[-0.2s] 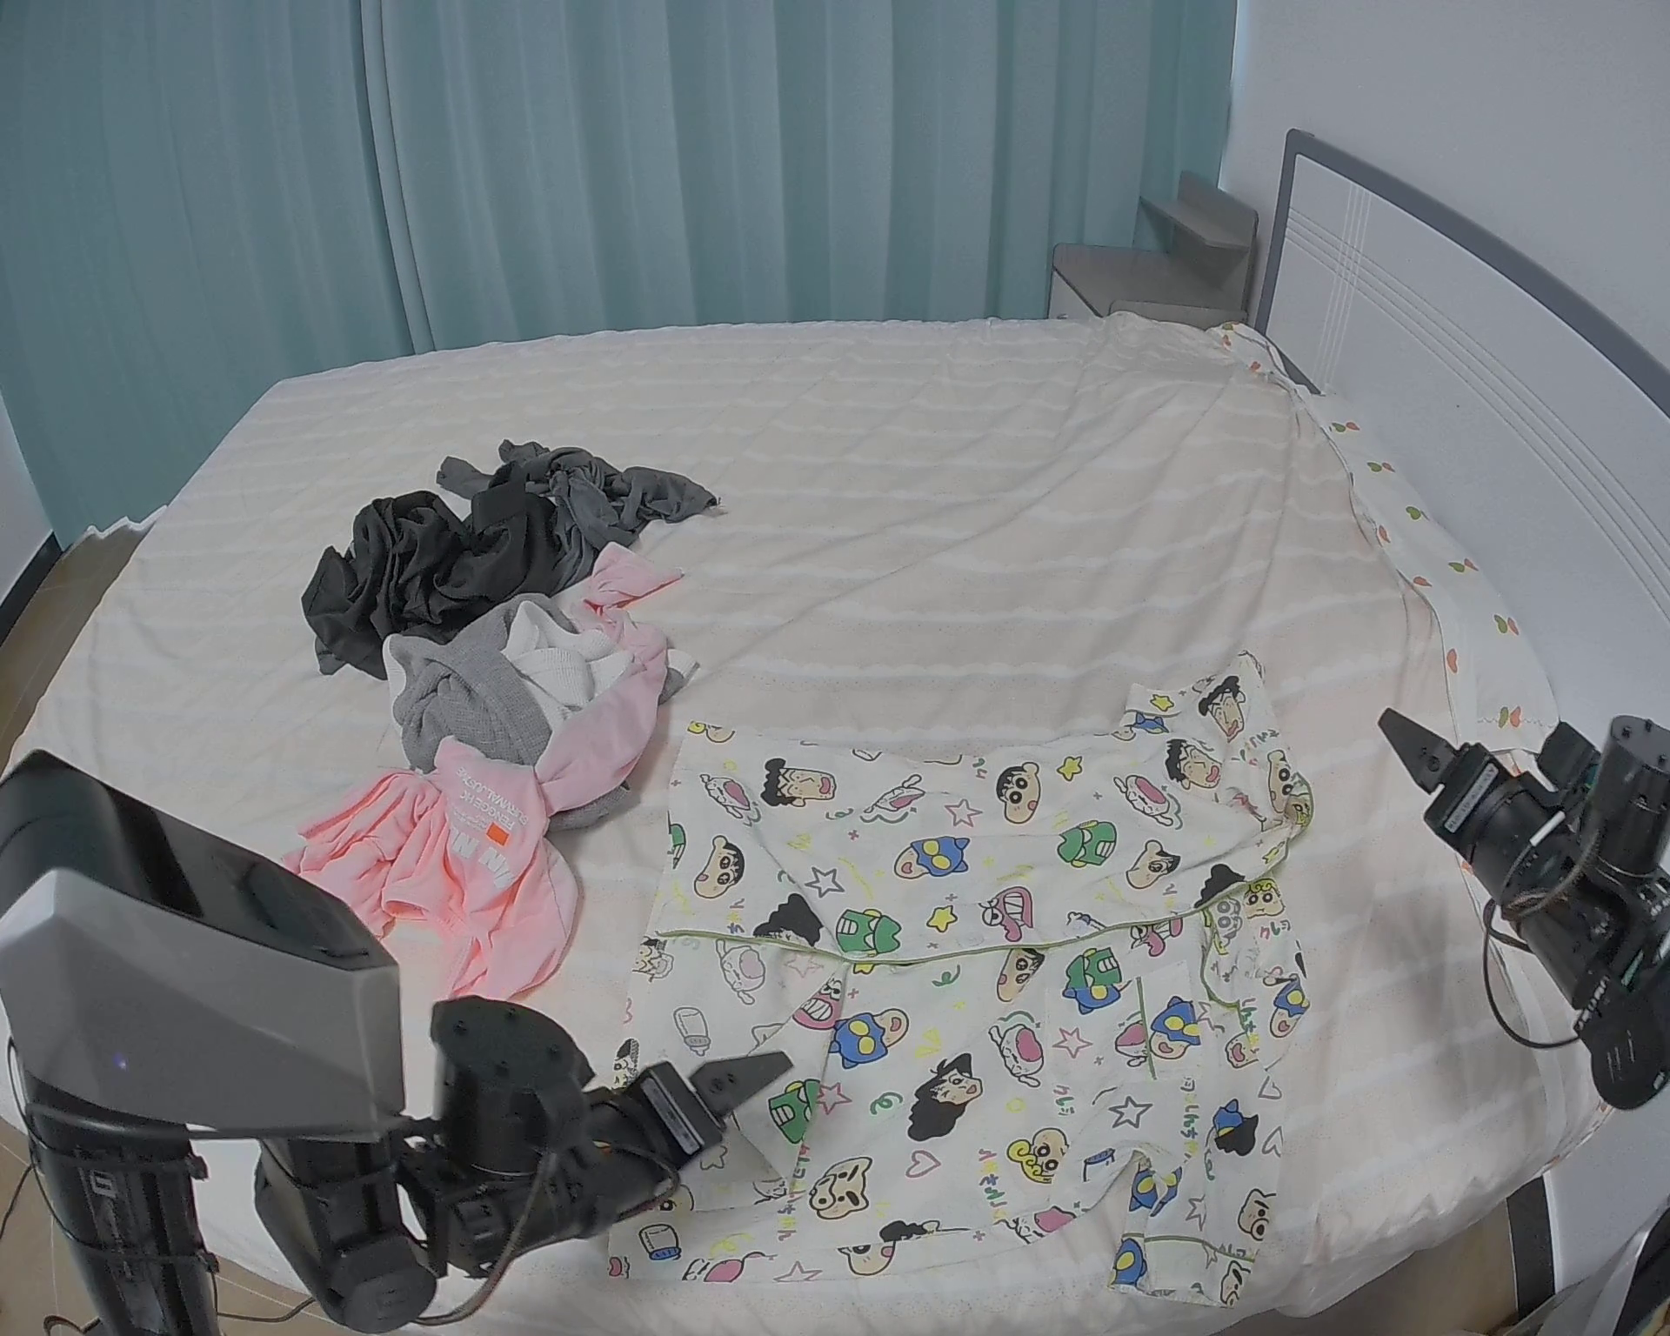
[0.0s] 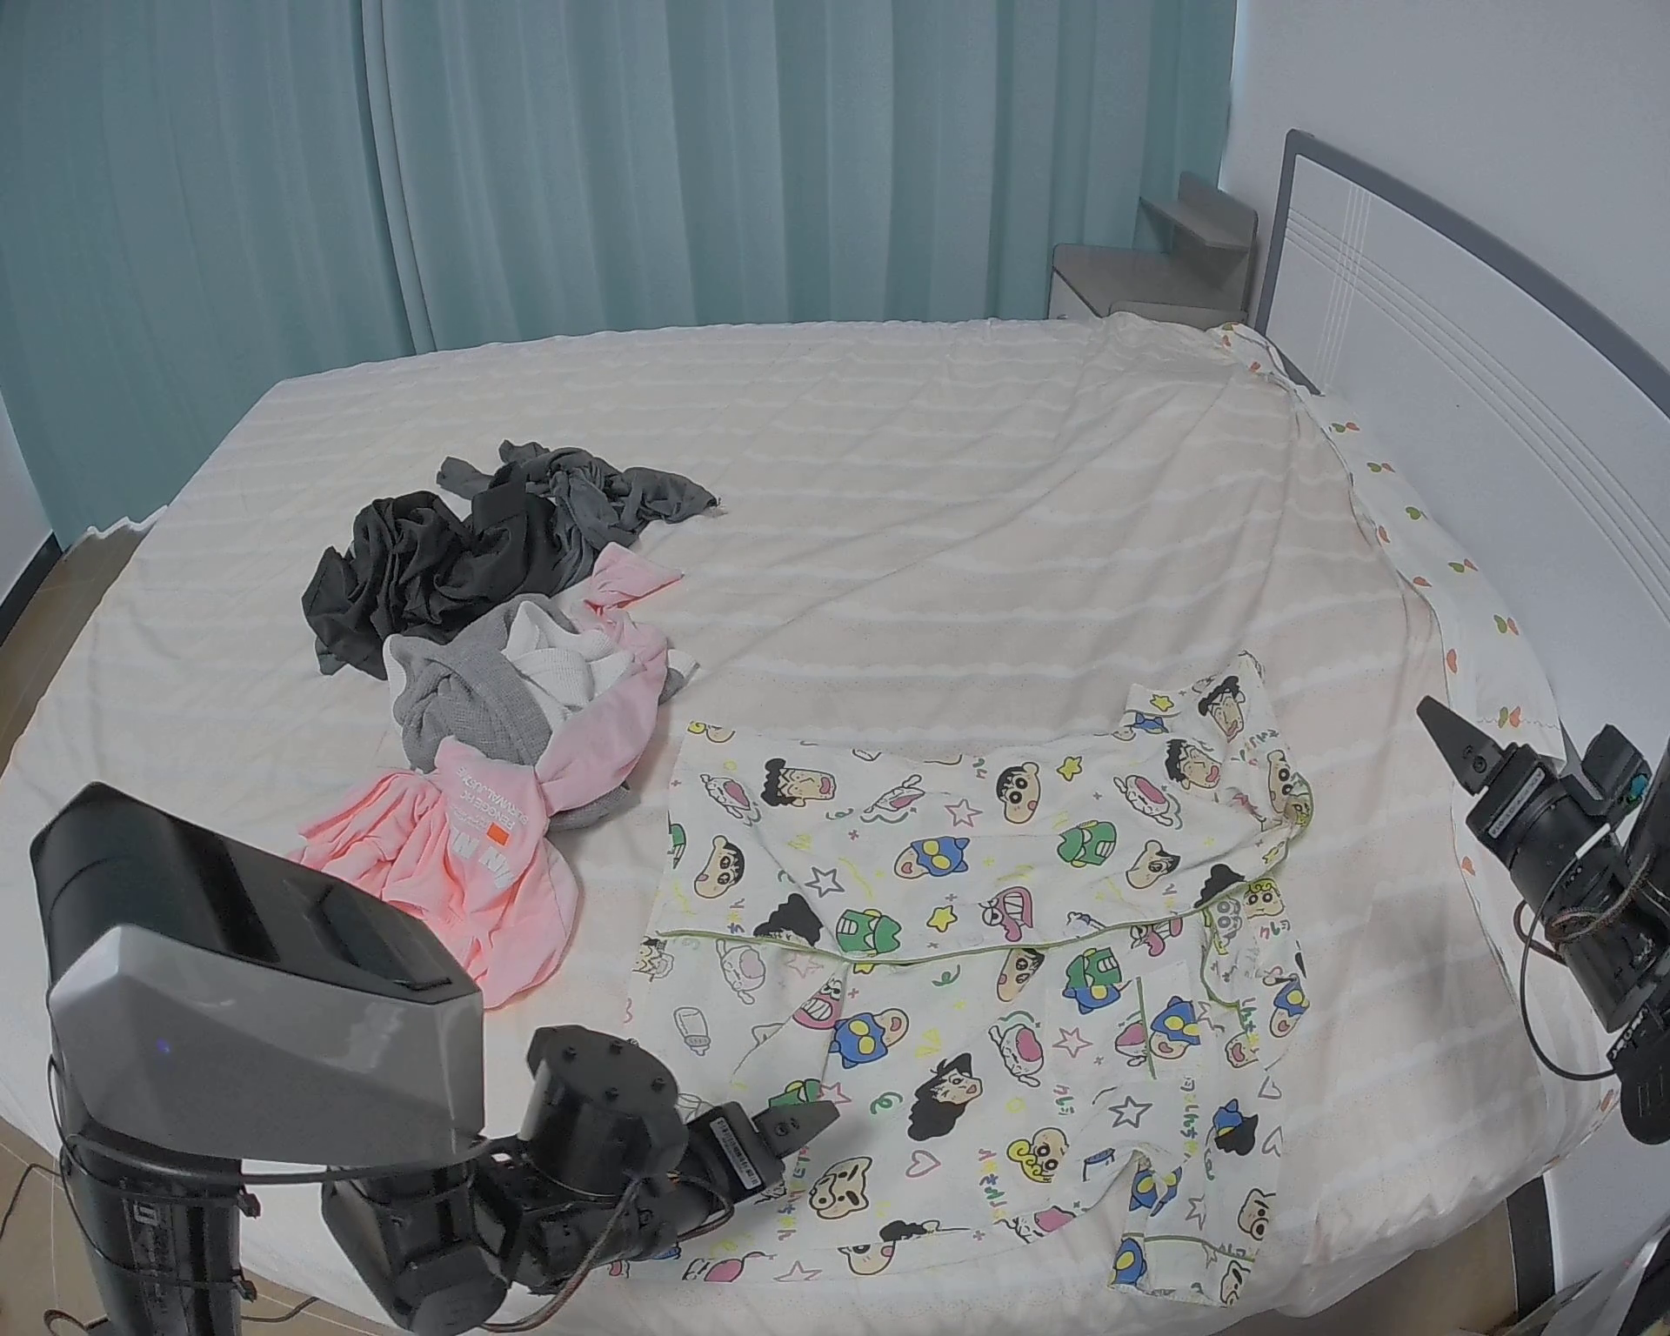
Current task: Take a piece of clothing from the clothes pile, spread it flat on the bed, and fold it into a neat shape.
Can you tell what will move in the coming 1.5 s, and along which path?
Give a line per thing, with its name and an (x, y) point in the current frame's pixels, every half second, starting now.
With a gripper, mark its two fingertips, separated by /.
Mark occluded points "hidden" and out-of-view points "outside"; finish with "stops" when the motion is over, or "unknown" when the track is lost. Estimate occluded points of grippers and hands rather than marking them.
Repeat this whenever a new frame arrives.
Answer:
robot's left gripper: (727, 1162)/(830, 1106) (755, 1116)/(860, 1056) (789, 1092)/(795, 1089) (702, 1018)/(705, 1016)
robot's right gripper: (1436, 691)/(1497, 758) (1453, 679)/(1511, 747) (1456, 675)/(1514, 743) (1462, 669)/(1519, 738)

